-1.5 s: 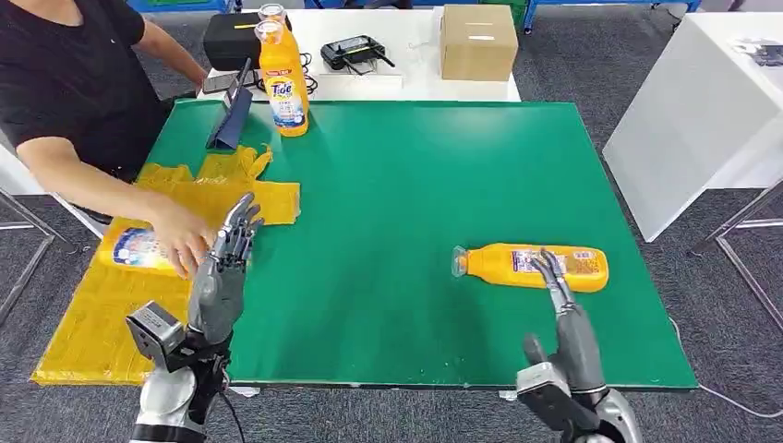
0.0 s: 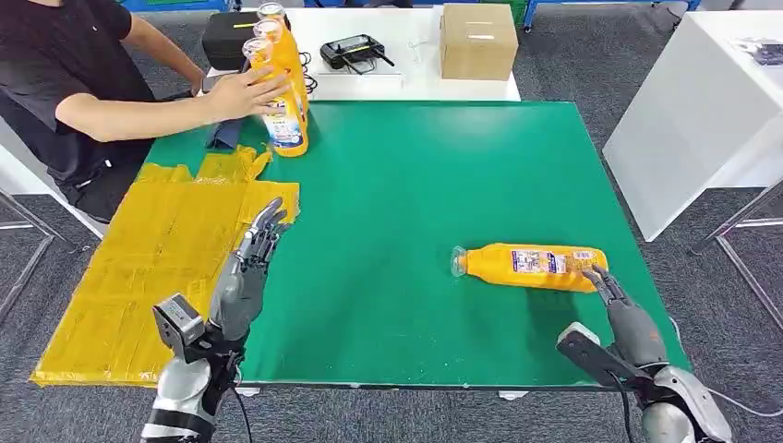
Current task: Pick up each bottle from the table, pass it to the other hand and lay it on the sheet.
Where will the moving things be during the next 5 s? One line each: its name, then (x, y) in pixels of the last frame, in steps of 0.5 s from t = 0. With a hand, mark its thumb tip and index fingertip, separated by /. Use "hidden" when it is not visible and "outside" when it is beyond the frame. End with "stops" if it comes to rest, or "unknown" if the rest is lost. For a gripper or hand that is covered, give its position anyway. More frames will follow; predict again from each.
orange detergent bottle: (533, 266) (533, 266) (533, 266) (533, 266) (530, 269) (416, 189) (369, 220) (341, 279) (338, 288) (331, 289) (327, 289)
left robot hand: (262, 269)/(280, 198) (267, 252)/(286, 180) (266, 247)/(291, 175) (272, 242)/(297, 170) (278, 234)/(303, 162) (212, 244)/(226, 175) (251, 269)/(254, 184) (303, 292)/(298, 186) (321, 312)/(313, 193) (338, 330)/(332, 207) (350, 331)/(337, 221)
right robot hand: (573, 328)/(586, 269) (594, 291)/(614, 241) (564, 269)/(581, 220) (538, 278)/(548, 235) (538, 285)/(539, 245) (433, 230)/(445, 179) (383, 267)/(398, 203) (346, 323)/(365, 252) (333, 332)/(367, 263) (334, 339)/(359, 260) (336, 340)/(354, 258)
human hand on the left: (266, 70)/(288, 76) (233, 79)/(257, 93) (168, 66)/(185, 114) outside (81, 1)/(100, 0) (104, 11)/(112, 2) (89, 9)/(98, 1) (57, 3)/(72, 0) (64, 2)/(80, 0) (70, 2)/(85, 0) (66, 2)/(86, 0)

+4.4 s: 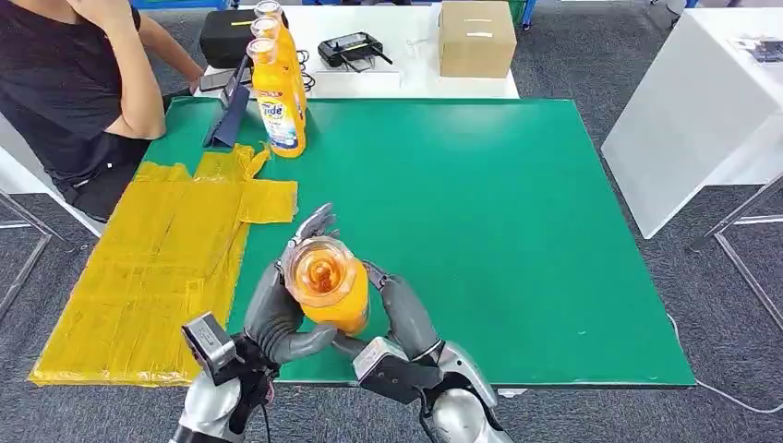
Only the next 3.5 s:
orange detergent bottle: (332, 289) (328, 289) (325, 290) (324, 293) (317, 295) (236, 275) (229, 266) (226, 246)
left robot hand: (335, 329)/(330, 204) (349, 332)/(338, 215) (356, 329)/(336, 242) (357, 331)/(334, 252) (337, 335)/(310, 253) (267, 301)/(251, 241) (274, 292)/(255, 234) (288, 277)/(259, 217)
right robot hand: (333, 339)/(360, 261) (336, 339)/(357, 259) (334, 345)/(342, 251) (330, 351)/(338, 255) (347, 354)/(368, 257) (414, 327)/(440, 222) (421, 318)/(447, 211) (423, 327)/(450, 220)
human hand on the left: (70, 2)/(84, 0) (69, 1)/(89, 0) (57, 3)/(75, 0) (54, 4)/(71, 0) (54, 4)/(71, 0) (54, 4)/(71, 0) (58, 3)/(75, 0) (75, 2)/(91, 0)

